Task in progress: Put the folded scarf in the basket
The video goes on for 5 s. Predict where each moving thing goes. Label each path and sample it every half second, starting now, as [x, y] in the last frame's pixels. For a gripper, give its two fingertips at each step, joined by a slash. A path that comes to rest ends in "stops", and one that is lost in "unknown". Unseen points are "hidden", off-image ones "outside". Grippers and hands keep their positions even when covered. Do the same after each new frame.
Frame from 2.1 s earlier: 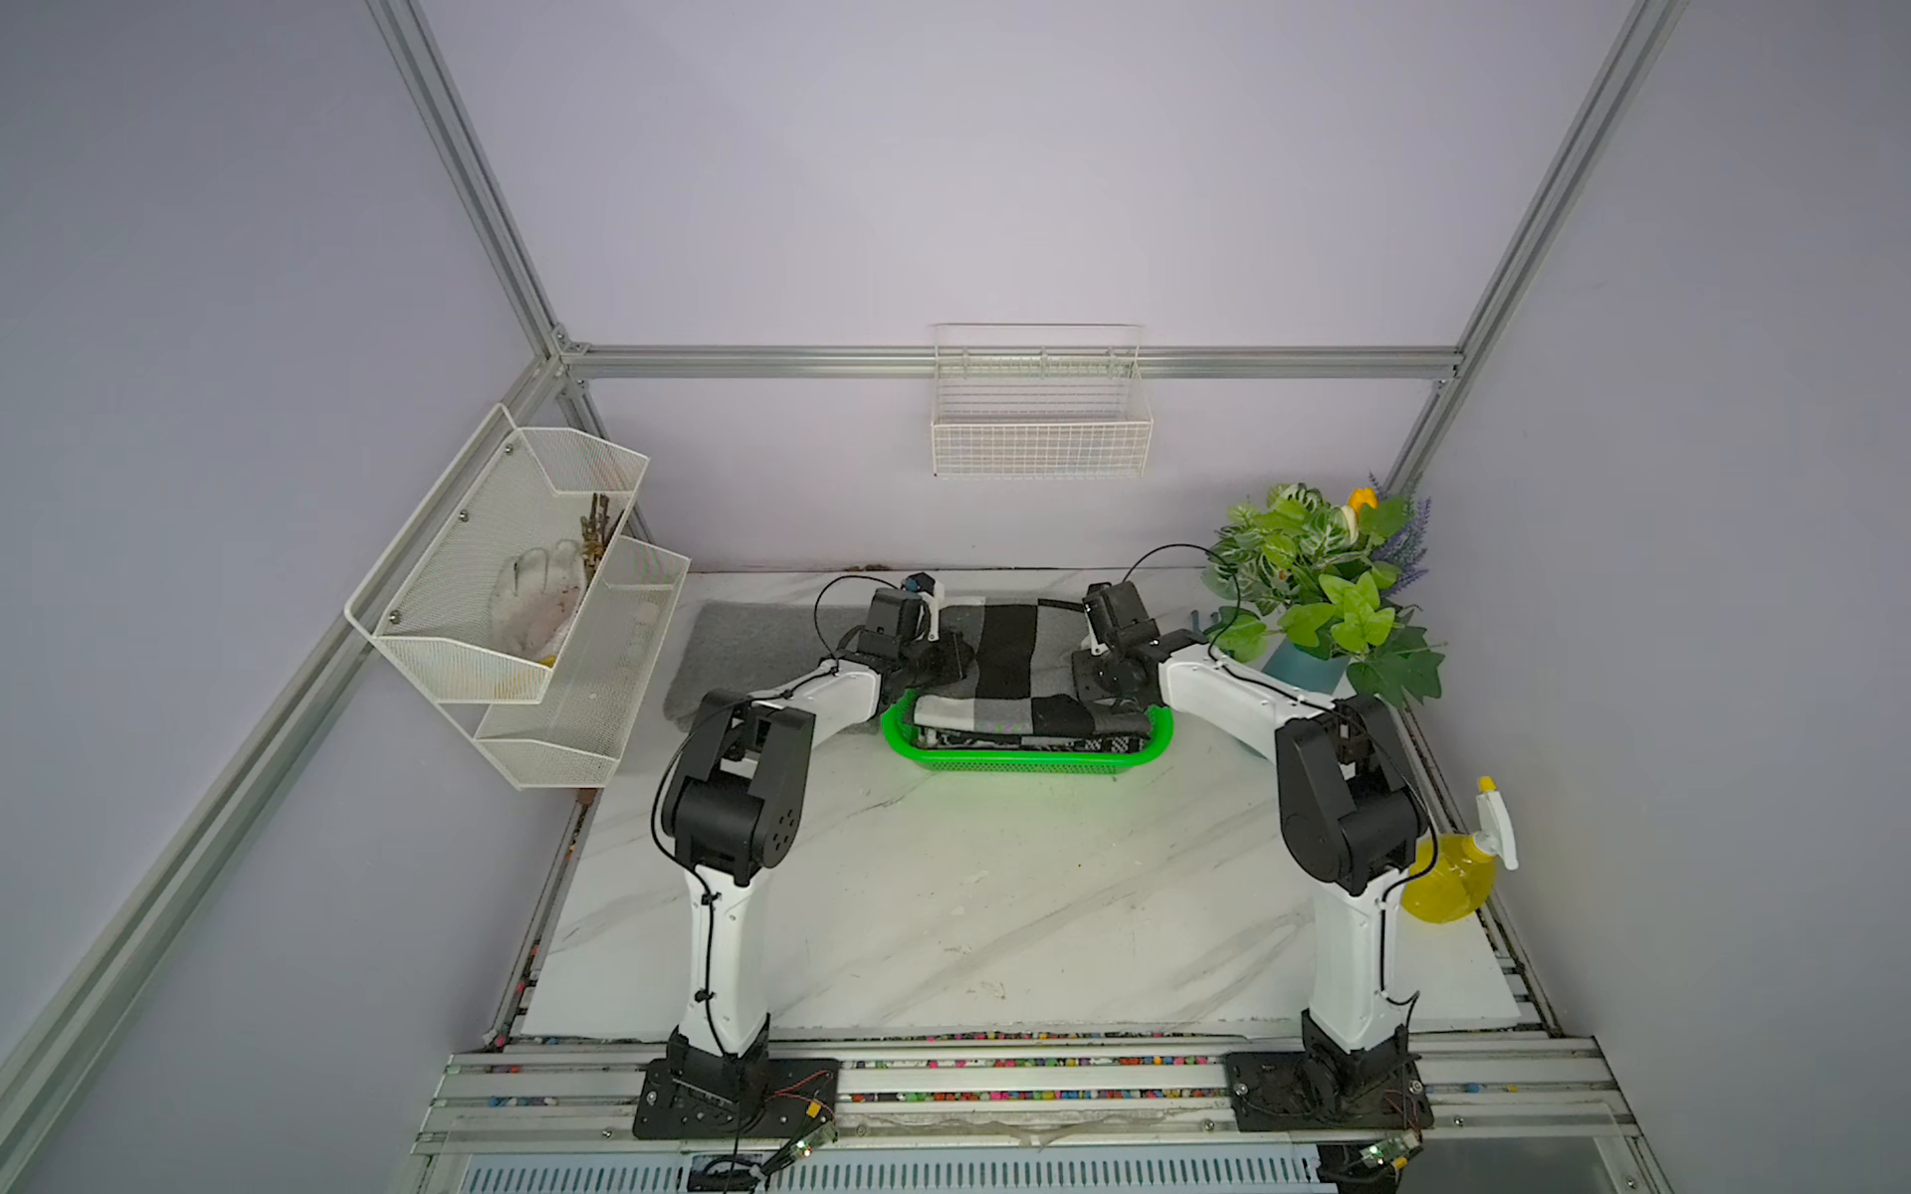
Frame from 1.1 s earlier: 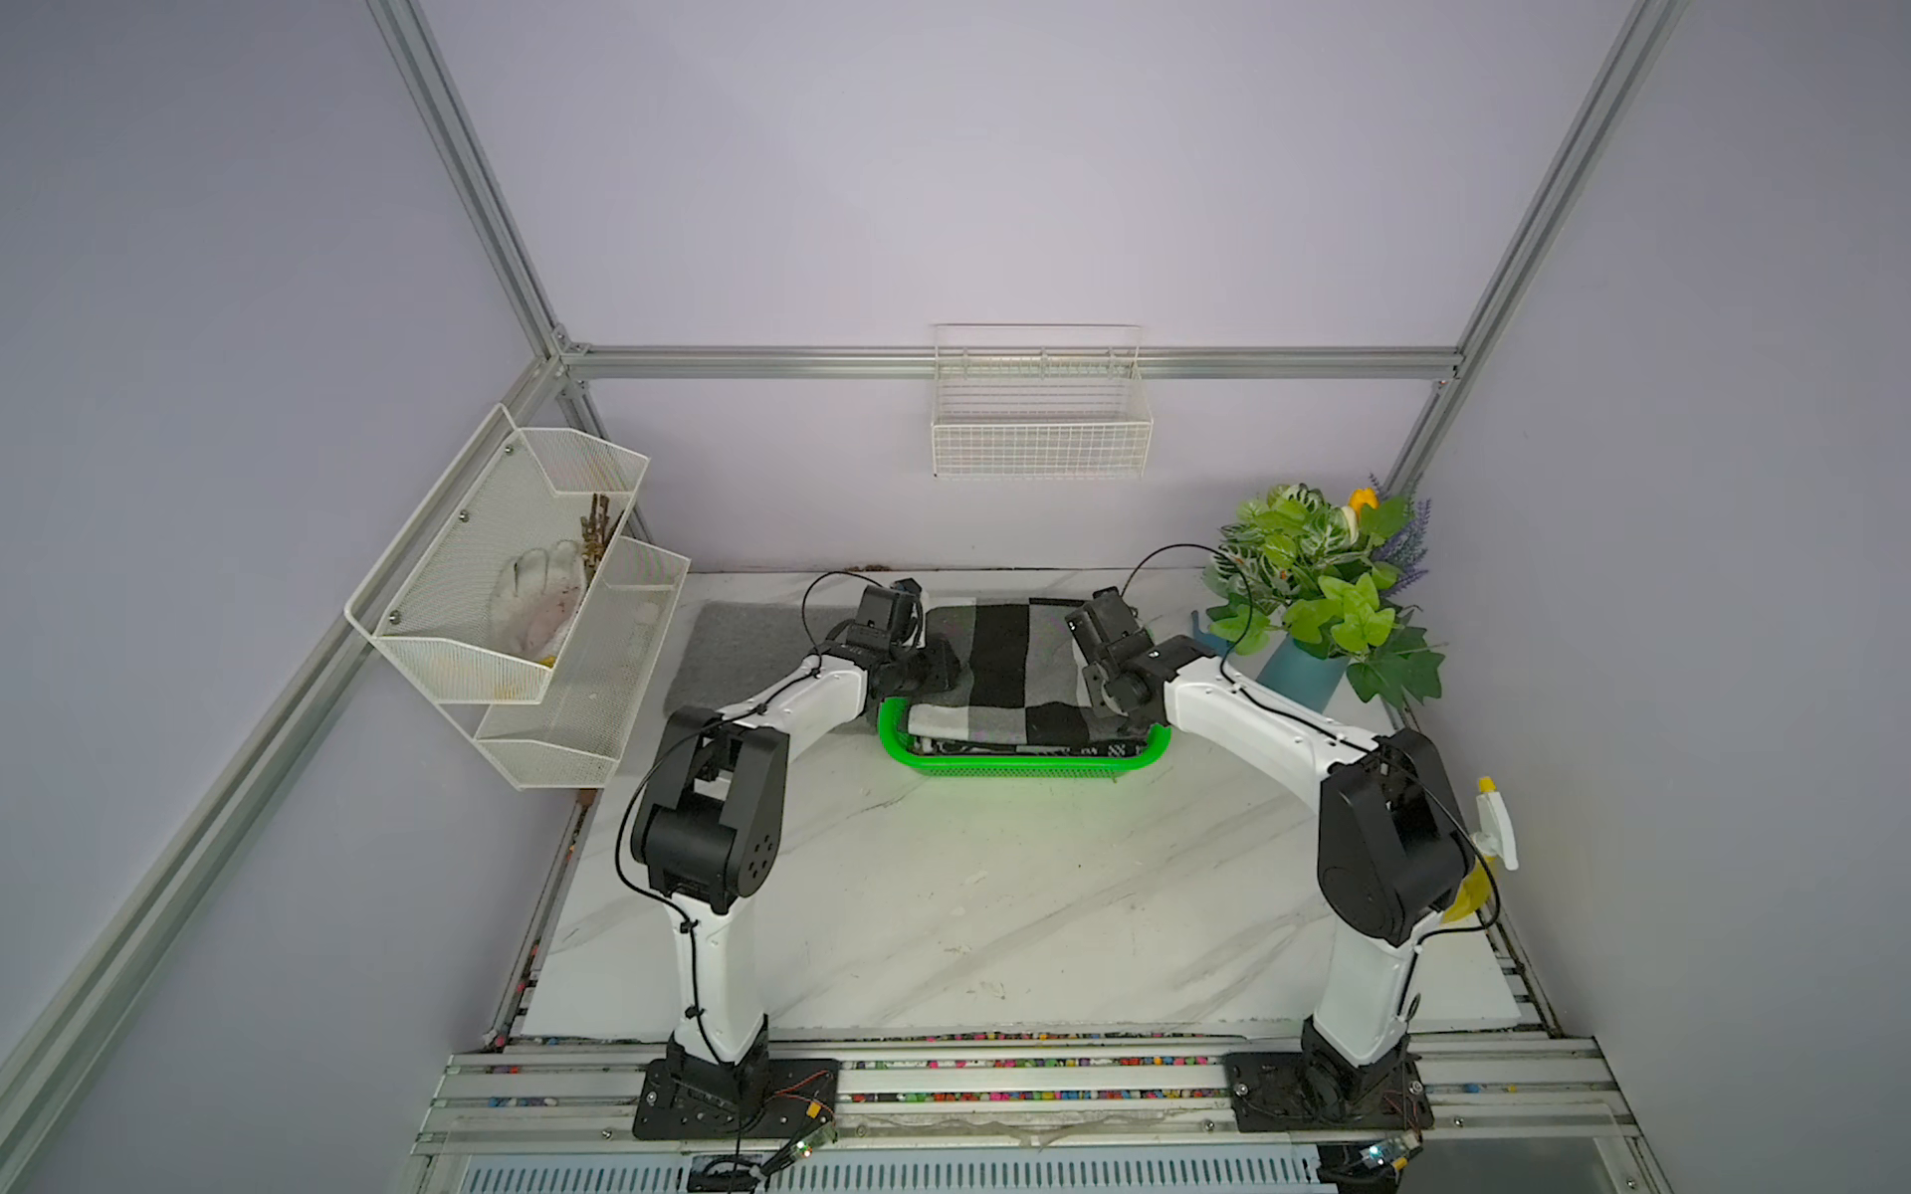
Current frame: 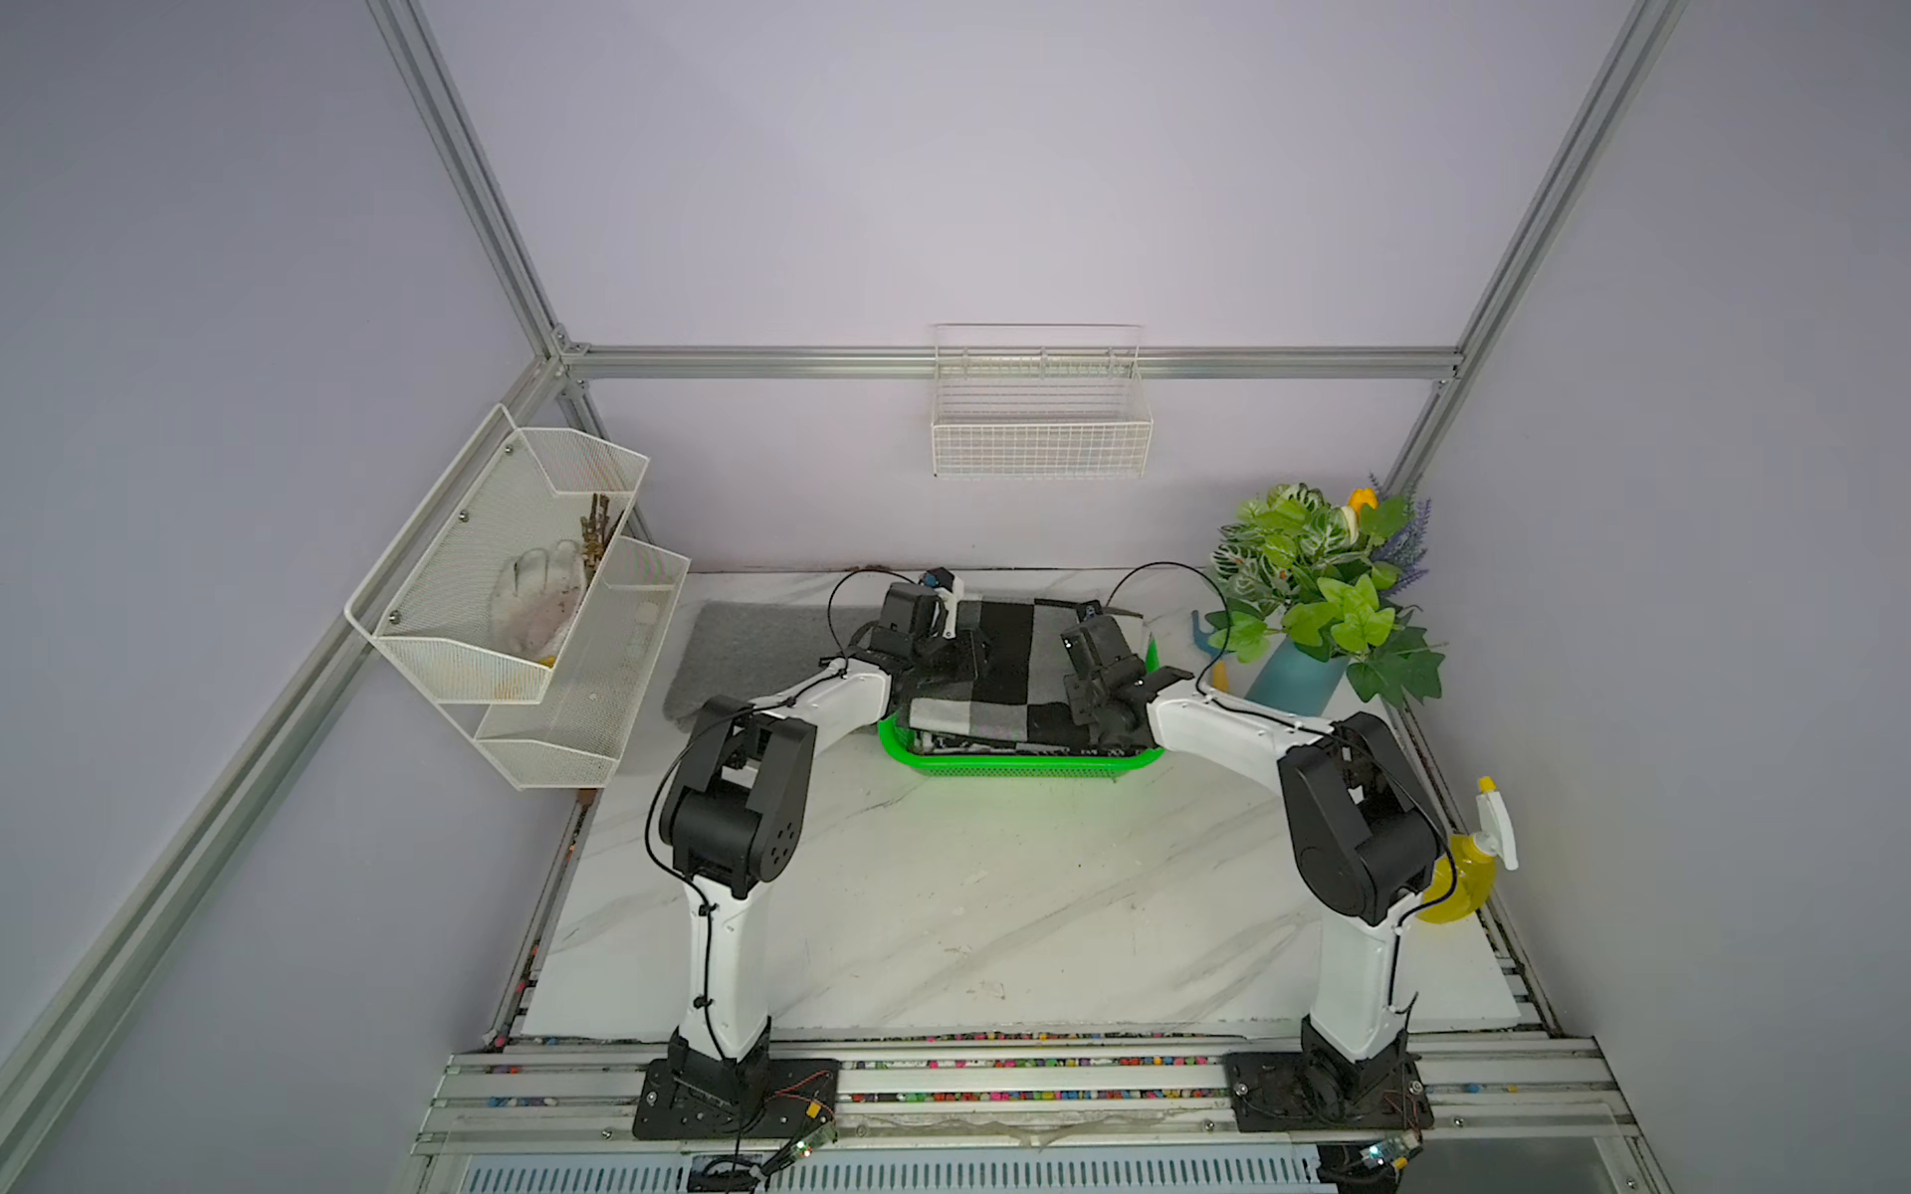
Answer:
grey folded scarf: [779, 666] [779, 666] [779, 666] [779, 666] [779, 666] [780, 670] [783, 709] [796, 764] [815, 818] [822, 854] [821, 854]
robot's left gripper: [975, 652]/[997, 649] [908, 646]/[933, 641] [804, 675]/[843, 663] [815, 679]/[862, 671] [830, 689]/[878, 683] [837, 703]/[863, 698] [841, 756]/[869, 750] [873, 809]/[907, 804] [913, 843]/[951, 842] [893, 855]/[963, 854] [827, 837]/[902, 825]
robot's right gripper: [1100, 681]/[1104, 680] [1086, 658]/[1108, 653] [1077, 694]/[1104, 686] [1067, 721]/[1093, 711] [1067, 723]/[1093, 713] [1073, 718]/[1099, 708] [1072, 721]/[1098, 710] [1044, 752]/[1067, 741] [1000, 790]/[1022, 780] [979, 814]/[1001, 804] [946, 830]/[967, 819]

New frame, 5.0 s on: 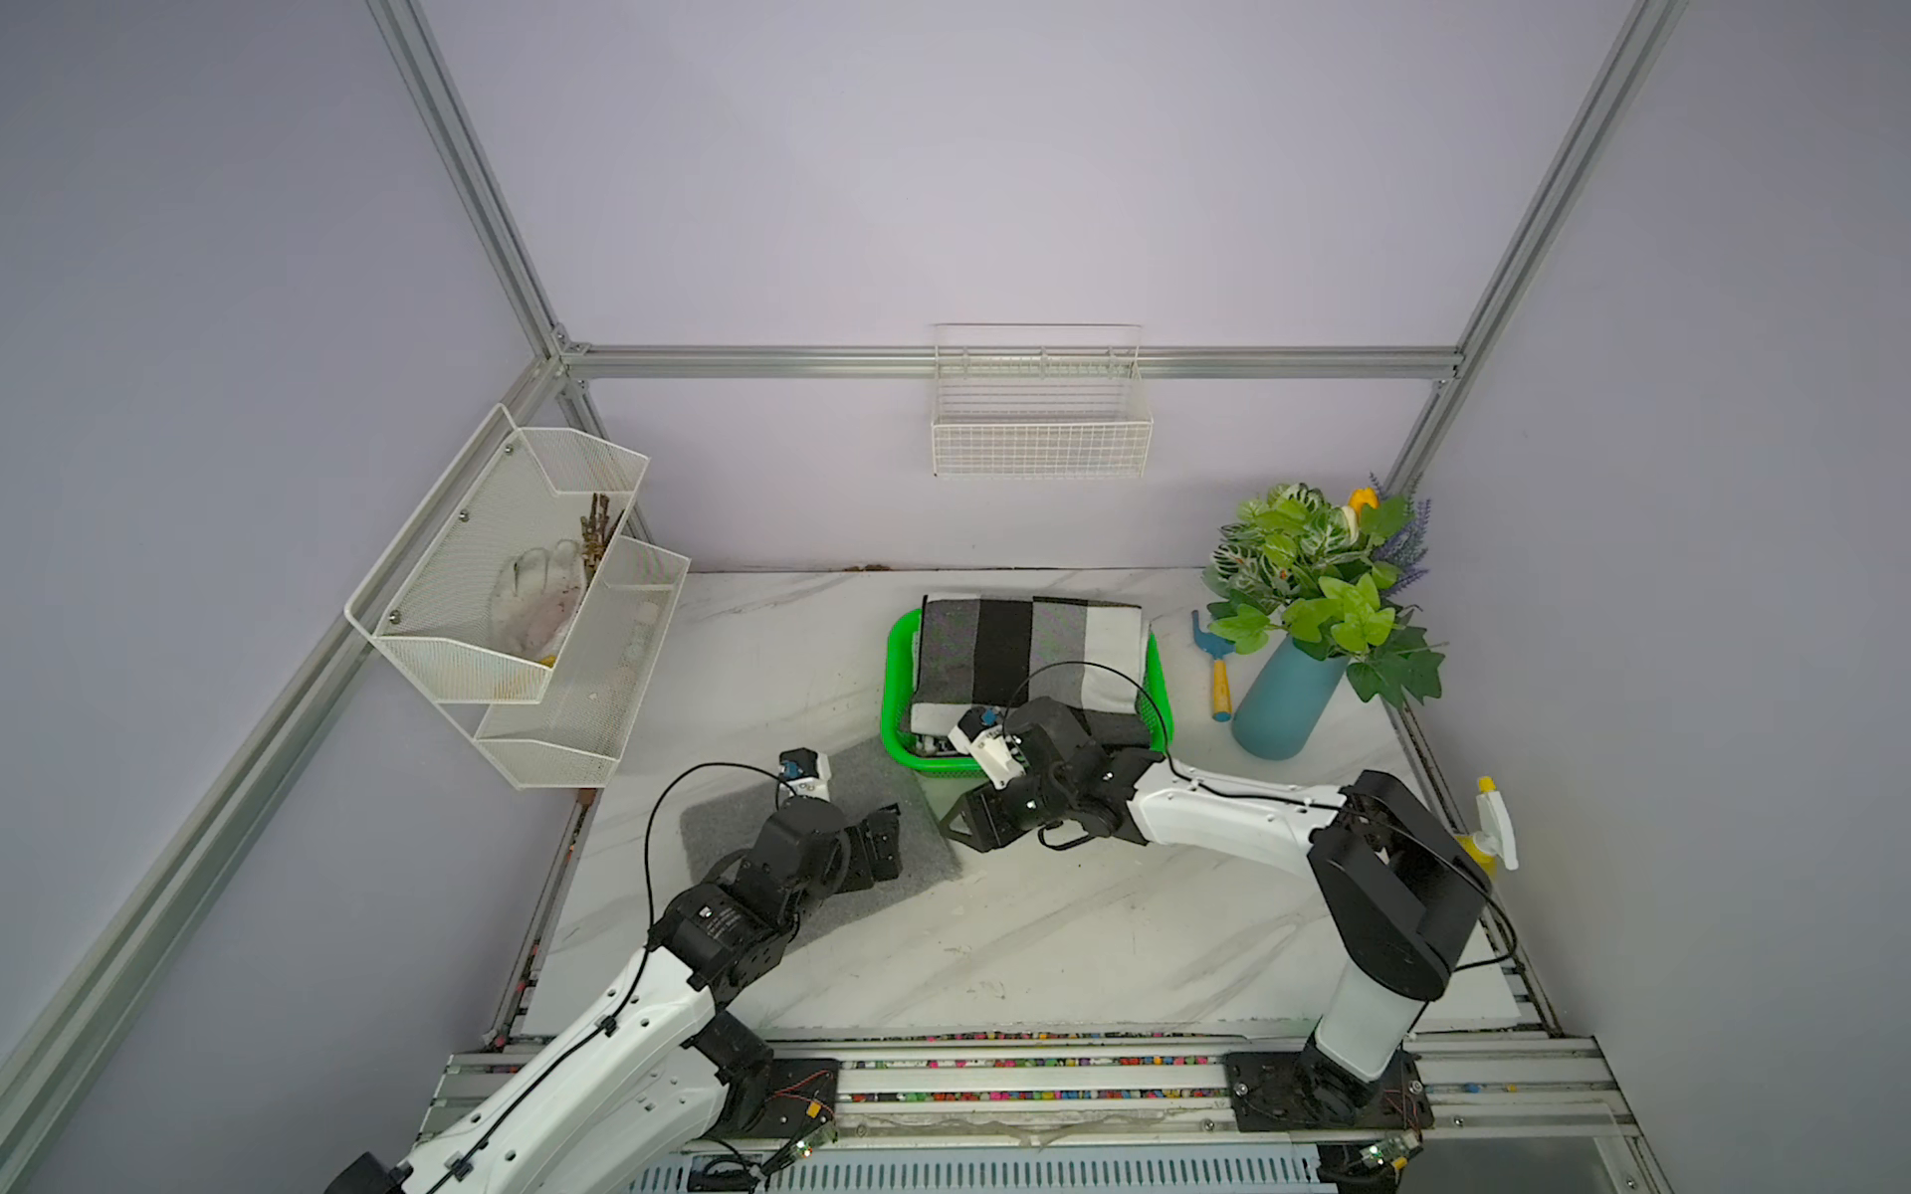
grey folded scarf: [821, 854] [821, 854] [831, 863] [883, 901] [949, 897] [984, 889] [989, 887] [991, 887] [991, 887] [989, 889] [992, 872]
robot's left gripper: [821, 836]/[896, 822] [761, 842]/[833, 809] [766, 850]/[836, 818] [782, 847]/[850, 817] [817, 870]/[883, 847] [844, 886]/[910, 870] [862, 882]/[924, 869] [875, 878]/[930, 866] [877, 889]/[939, 877] [904, 882]/[954, 872] [942, 885]/[947, 884]
robot's right gripper: [940, 831]/[962, 819] [910, 829]/[938, 815] [912, 831]/[912, 831] [980, 886]/[981, 885] [1063, 878]/[1064, 877] [1081, 884]/[1091, 882] [1074, 876]/[1098, 873] [1075, 848]/[1106, 844] [1060, 852]/[1091, 849] [1036, 873]/[1059, 869] [1036, 887]/[1039, 886]

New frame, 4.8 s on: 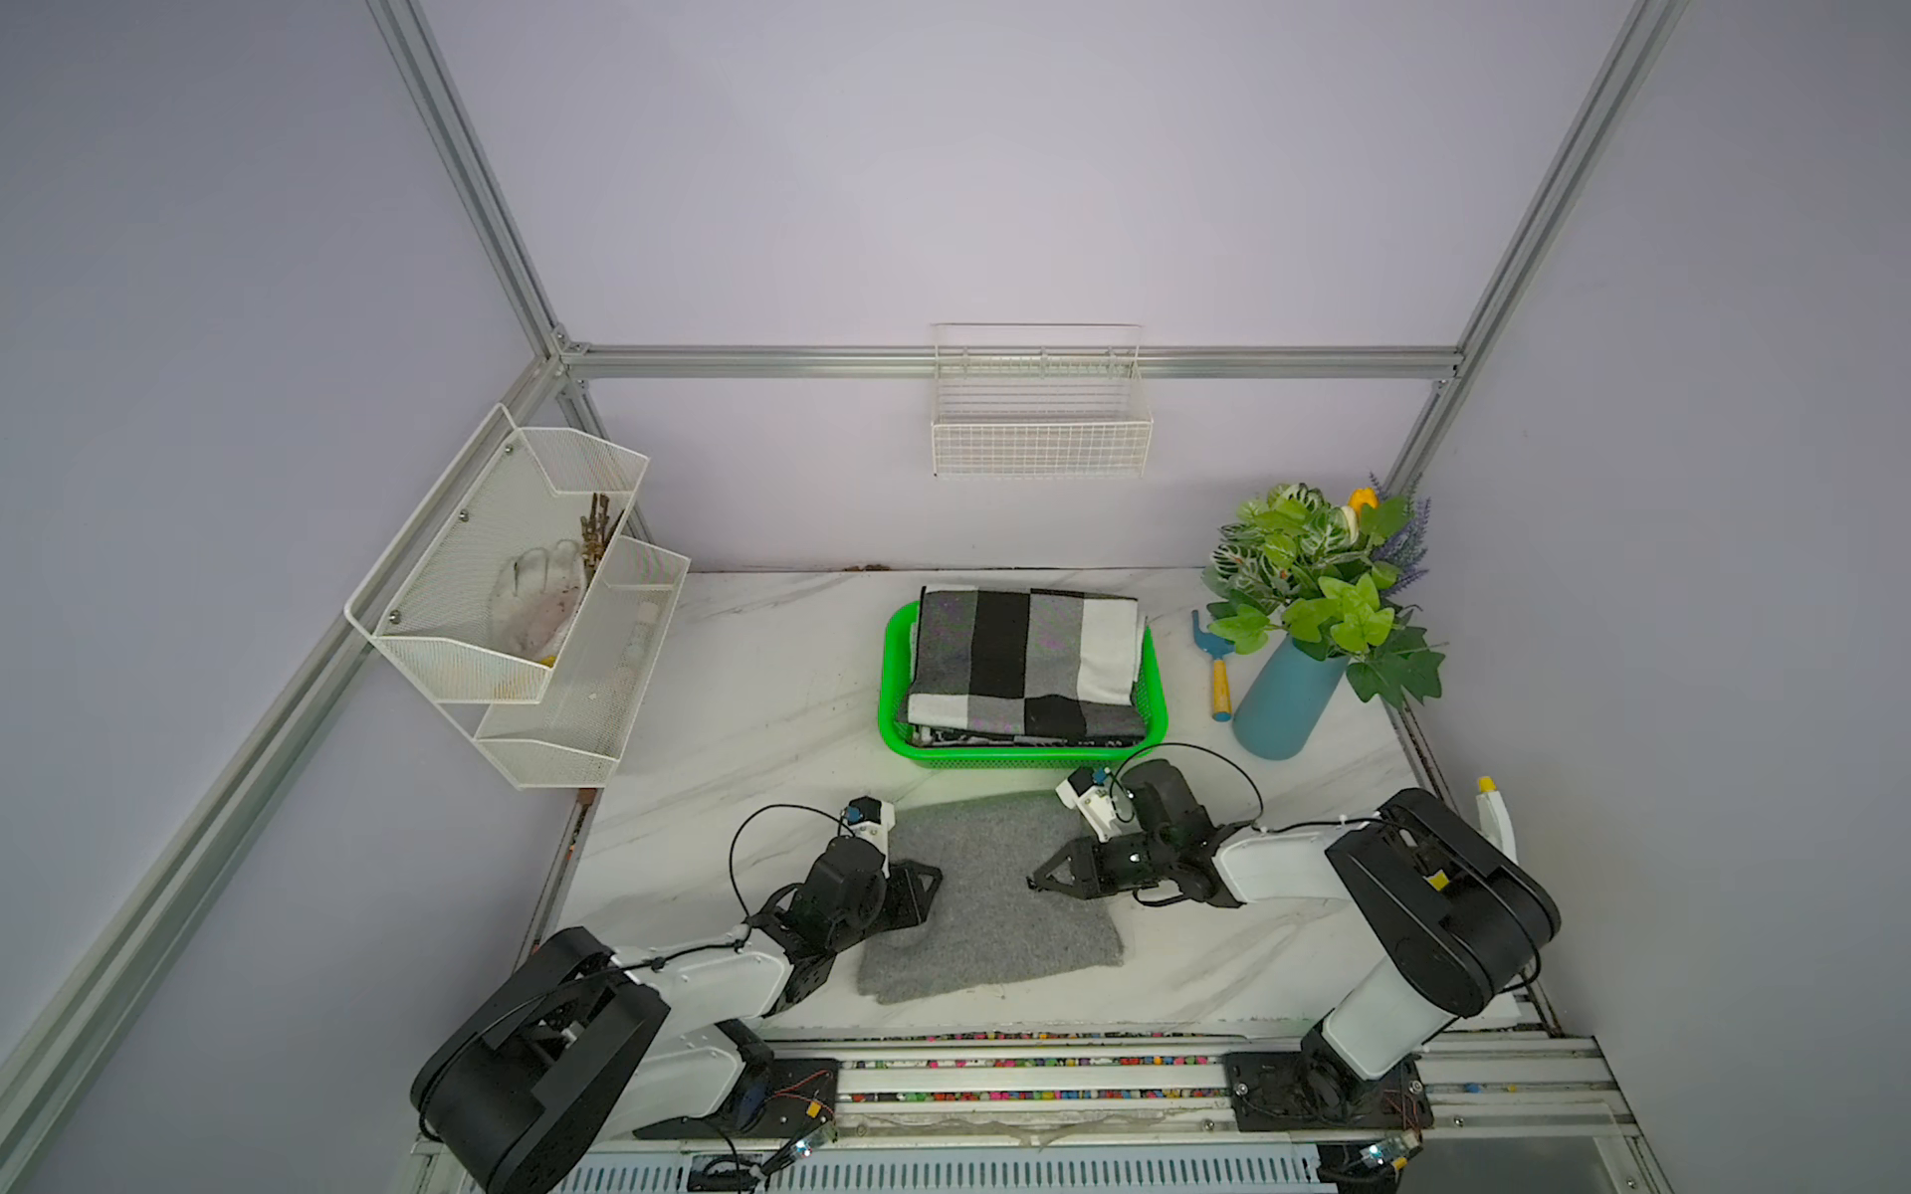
grey folded scarf: [988, 893] [997, 841] [1007, 757] [1012, 648] stops
robot's left gripper: [927, 885]/[940, 882] [945, 884]/[950, 884] [967, 743]/[973, 743] [960, 623]/[965, 622] [965, 627]/[969, 625] [969, 638]/[973, 637] [948, 645]/[972, 641] [936, 646]/[965, 642] [896, 634]/[935, 628] stops
robot's right gripper: [1037, 882]/[1044, 882] [1040, 876]/[1043, 875] [1043, 741]/[1047, 739] [1054, 637]/[1059, 637] [1074, 641]/[1079, 642] [1082, 654]/[1095, 653] [1093, 659]/[1120, 657] [1118, 656]/[1154, 653] [1142, 660]/[1184, 657] [1102, 675]/[1142, 671] [1069, 654]/[1093, 650]

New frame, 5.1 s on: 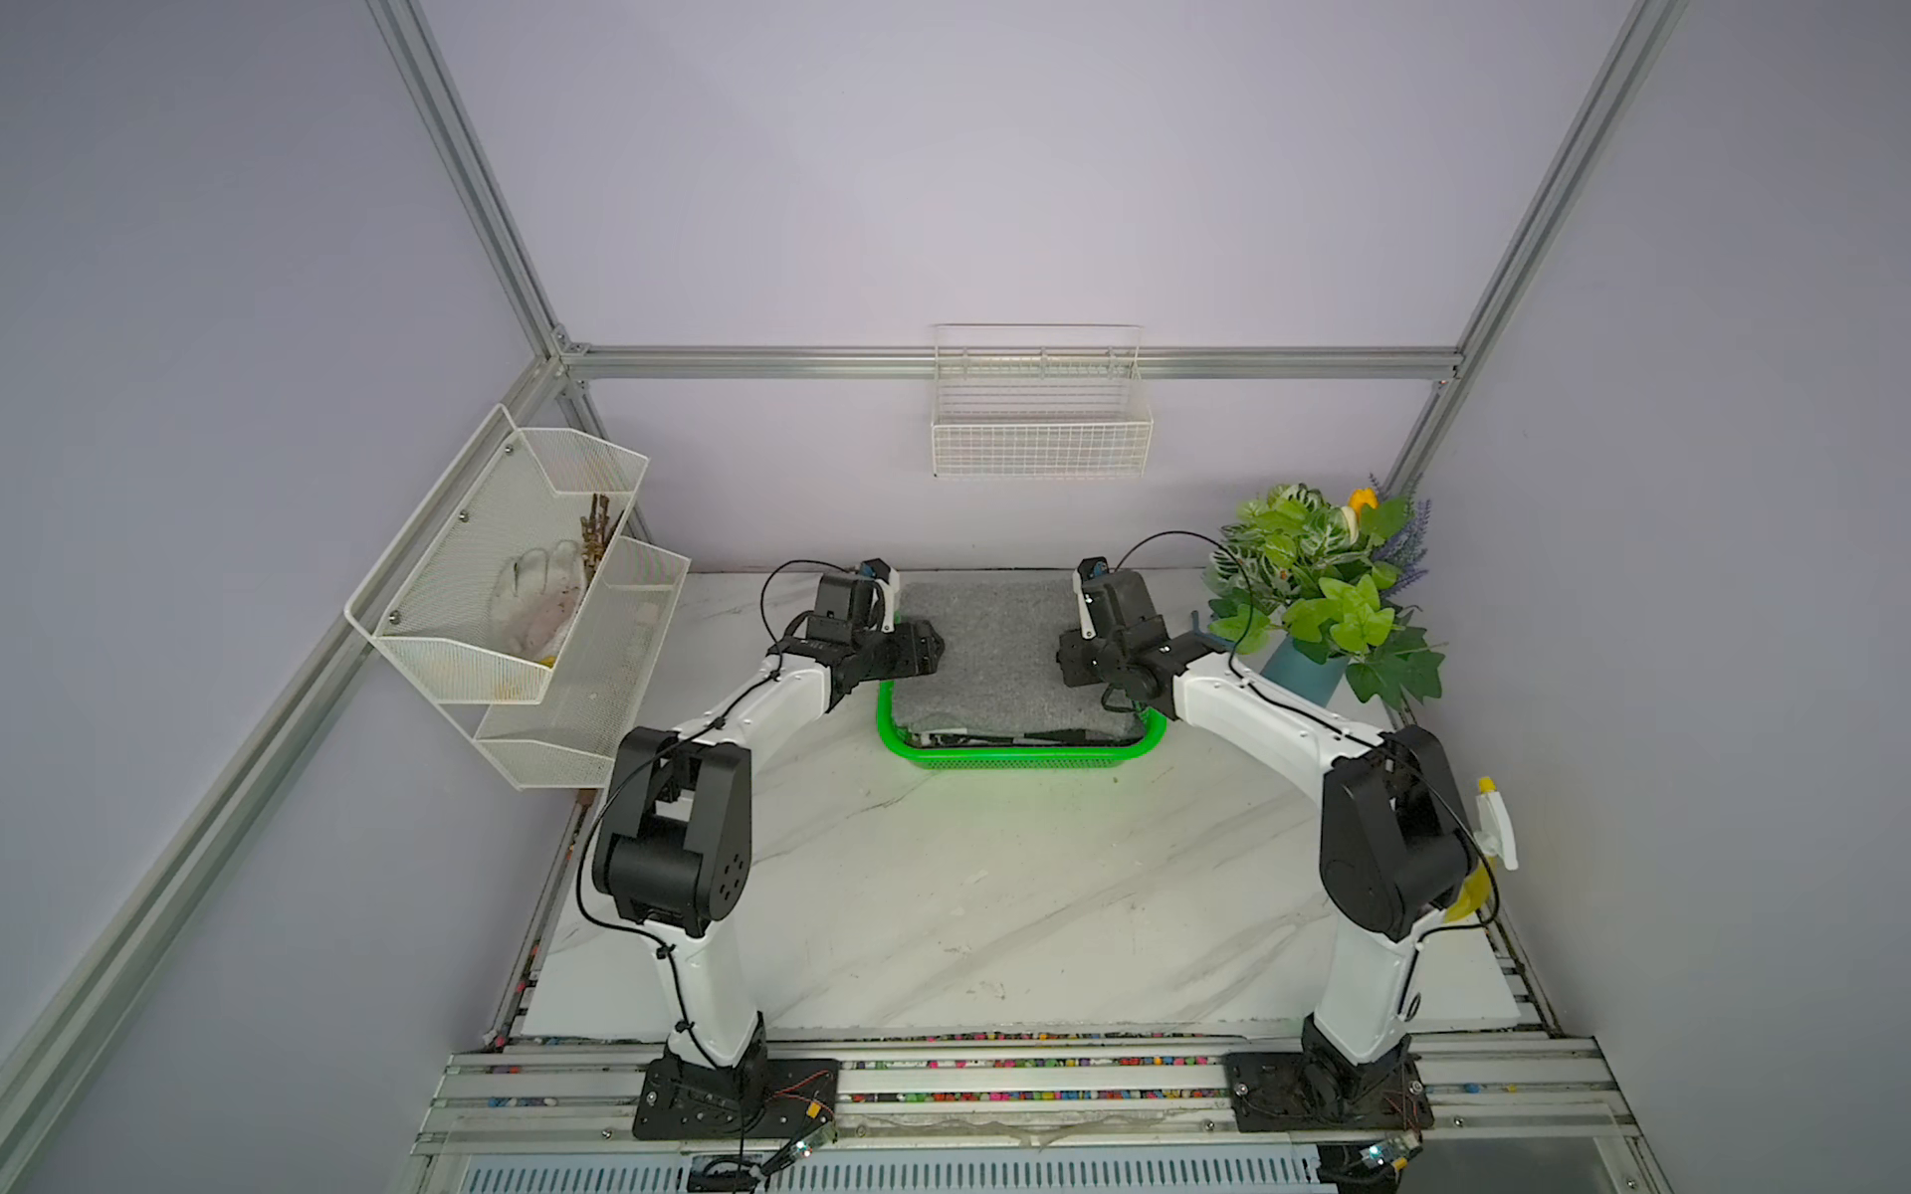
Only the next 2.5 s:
robot's left gripper: [899, 649]/[943, 643] [889, 644]/[934, 639] [793, 646]/[867, 648] [737, 744]/[810, 746] [735, 730]/[808, 729] [735, 730]/[808, 729]
robot's right gripper: [1067, 647]/[1088, 644] [1096, 660]/[1119, 656] [1075, 642]/[1149, 623] [1186, 736]/[1260, 723] [1202, 735]/[1272, 733] [1206, 718]/[1277, 716]

